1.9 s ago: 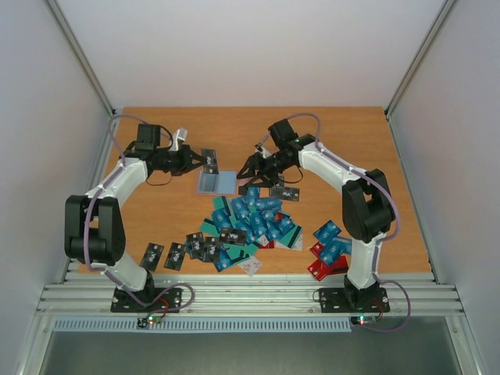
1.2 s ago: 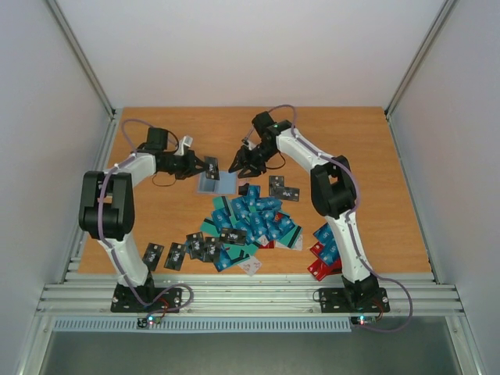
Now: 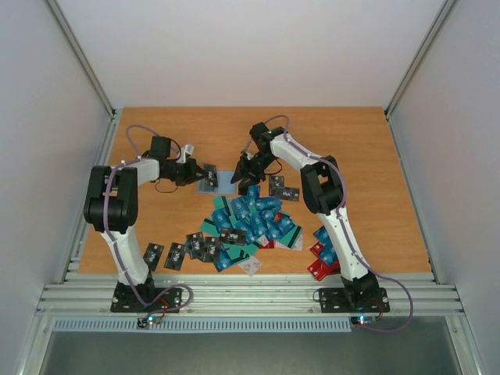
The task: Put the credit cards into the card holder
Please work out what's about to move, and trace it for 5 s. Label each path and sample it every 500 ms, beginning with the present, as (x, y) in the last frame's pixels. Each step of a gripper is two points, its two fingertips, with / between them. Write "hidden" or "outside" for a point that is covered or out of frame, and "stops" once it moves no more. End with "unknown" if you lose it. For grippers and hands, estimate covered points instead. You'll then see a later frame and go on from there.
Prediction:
black VIP card: (210, 175) (213, 176) (213, 179) (213, 181) (216, 182) (220, 182) (224, 182) stops
robot's left gripper: (208, 174)/(208, 174) (210, 176)/(210, 176) (210, 178)/(210, 178) (212, 180)/(212, 180) (213, 181)/(213, 181) (219, 180)/(219, 180) (223, 180)/(223, 180) (224, 182)/(225, 182) (221, 184)/(225, 182) (218, 185)/(227, 181) (213, 178)/(226, 173)

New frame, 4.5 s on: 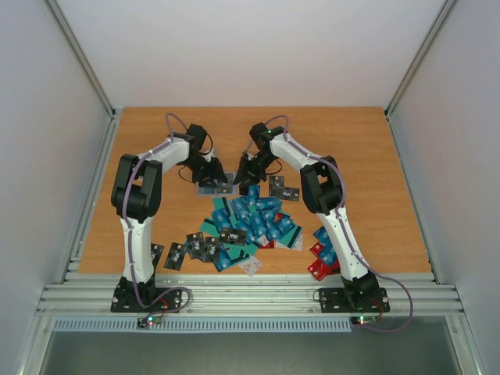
robot's left gripper: (218, 185)/(227, 181) (213, 177)/(226, 173) (221, 183)/(221, 183) (221, 186)/(221, 186) (221, 186)/(221, 186) (222, 186)/(222, 186) (223, 182)/(224, 182) (209, 169)/(210, 168) (197, 178)/(199, 178) (195, 179)/(197, 179) (187, 181)/(190, 180)
robot's right gripper: (235, 185)/(239, 186) (234, 180)/(239, 181) (231, 174)/(236, 175) (231, 181)/(236, 182) (229, 182)/(234, 183) (226, 184)/(231, 185) (225, 184)/(231, 185) (221, 180)/(226, 181) (208, 182)/(213, 183) (204, 180)/(211, 181) (202, 173)/(210, 174)

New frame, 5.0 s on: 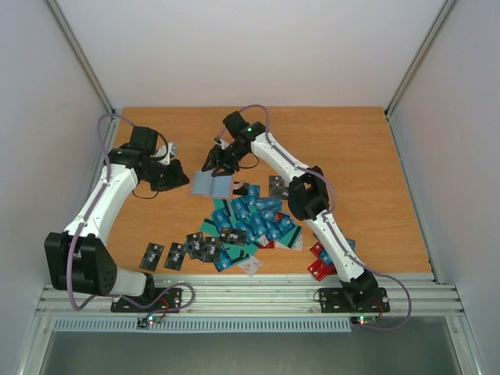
robot's left gripper: (187, 181)/(189, 180) (193, 196)/(196, 194) (213, 223)/(220, 222) (228, 222)/(237, 222) (239, 226)/(250, 225) (244, 225)/(256, 225) (249, 220)/(262, 220) (250, 220)/(262, 220) (251, 219)/(265, 218) (253, 218)/(265, 217) (259, 216)/(268, 215)
robot's right gripper: (203, 173)/(211, 174) (241, 186)/(250, 184) (258, 226)/(268, 227) (264, 227)/(276, 227) (280, 233)/(292, 234) (277, 233)/(287, 234) (268, 222)/(273, 223) (267, 227)/(269, 227) (264, 229)/(266, 229) stops

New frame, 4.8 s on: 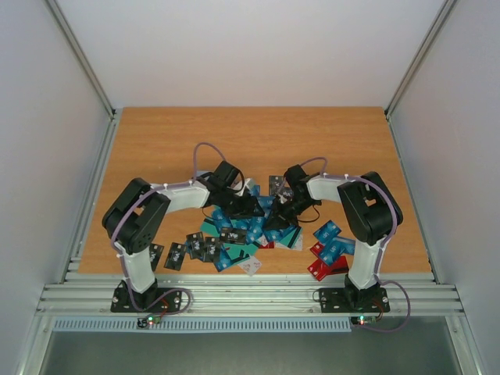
blue VIP card: (255, 227) (259, 223) (257, 224) (249, 212) (224, 184) (212, 175) (206, 171) (207, 174) (209, 176) (210, 179) (211, 183)
robot's left gripper: (255, 217)/(265, 215) (262, 219)/(270, 217) (256, 221)/(259, 221) (256, 217)/(256, 217) (223, 180)/(223, 180) (207, 169)/(207, 169) (204, 168)/(204, 168) (206, 172)/(206, 172) (207, 173)/(207, 173) (208, 175)/(208, 175) (209, 180)/(209, 180)
robot's right gripper: (265, 229)/(266, 230) (264, 230)/(265, 230) (264, 230)/(265, 230) (263, 229)/(265, 229) (257, 206)/(262, 207) (240, 181)/(246, 183) (224, 174)/(230, 177) (225, 180)/(230, 182) (228, 186)/(233, 188) stops

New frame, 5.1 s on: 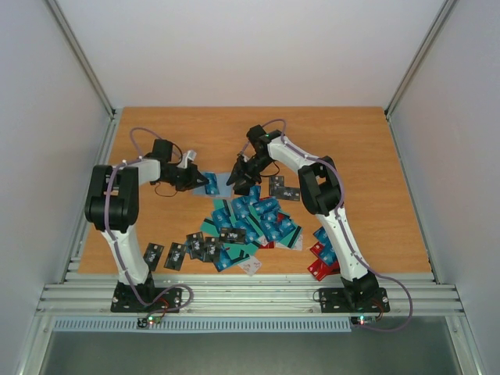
blue VIP card: (211, 184) (212, 184) (213, 184) (215, 184) (217, 184) stops
robot's left gripper: (209, 182)/(209, 182) (210, 183)/(210, 183) (212, 182)/(212, 182) (214, 182)/(214, 182) (215, 182)/(215, 182) (218, 184)/(219, 183) (219, 184)/(223, 182) (215, 186)/(223, 183) (213, 186)/(223, 183) (215, 190)/(227, 187) (215, 189)/(227, 187)

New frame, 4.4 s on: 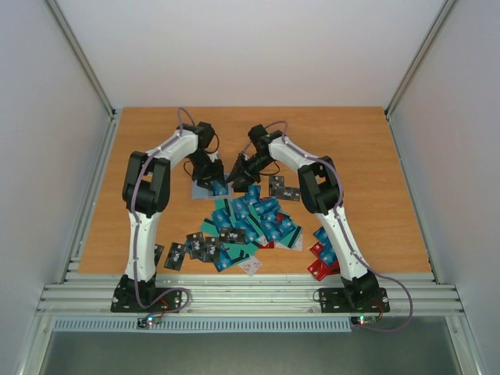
translucent card holder booklet: (212, 186) (213, 186) (213, 186) (214, 186) (214, 185) (215, 184) (218, 178) (218, 178) (217, 181) (216, 182) (213, 183)
robot's left gripper: (215, 189)/(226, 186) (215, 189)/(227, 187) (202, 179)/(219, 175) (186, 188)/(202, 182) (192, 188)/(205, 181) (194, 186)/(206, 178) (201, 179)/(213, 172) (206, 177)/(219, 173) (199, 178)/(214, 177) (216, 172)/(231, 172) (230, 179)/(241, 176)

